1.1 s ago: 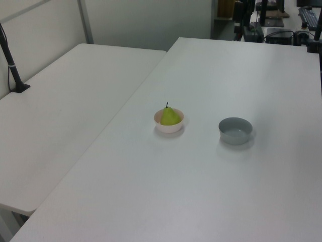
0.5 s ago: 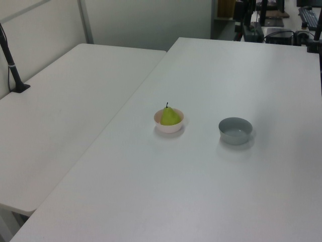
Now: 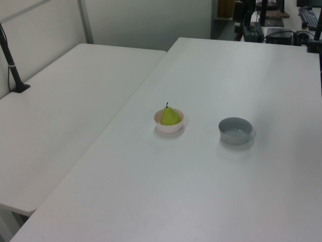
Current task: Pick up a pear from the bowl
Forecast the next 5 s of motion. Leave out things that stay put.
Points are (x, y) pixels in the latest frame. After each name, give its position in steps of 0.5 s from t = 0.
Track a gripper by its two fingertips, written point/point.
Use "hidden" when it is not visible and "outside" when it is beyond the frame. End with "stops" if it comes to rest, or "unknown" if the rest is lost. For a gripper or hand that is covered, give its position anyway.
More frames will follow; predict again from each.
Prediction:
gripper: (247, 26)/(238, 33) (246, 27)/(237, 34) (238, 36)/(232, 44) (218, 51)/(216, 61) (191, 66)/(188, 78) (175, 85)/(170, 98) (176, 95)/(171, 108) (174, 103)/(168, 116) (174, 108)/(169, 121) (171, 112)/(169, 120) (171, 112)/(168, 120)

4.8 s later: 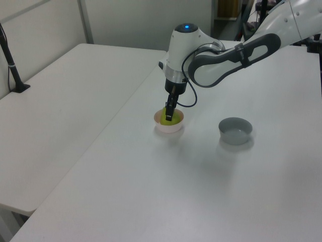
green pear: (170, 118) (169, 117) (166, 101) (177, 79) (192, 62) (204, 66) (208, 73) (207, 83) (208, 90) stops
gripper: (171, 112)/(168, 120) (171, 111)/(168, 119) (166, 95)/(163, 102) (171, 77)/(167, 84) (196, 56)/(192, 61) (206, 60)/(203, 66) (210, 67)/(207, 73) (210, 80)/(207, 86) (208, 84)/(206, 90) (209, 76)/(205, 86) (226, 41)/(220, 49)

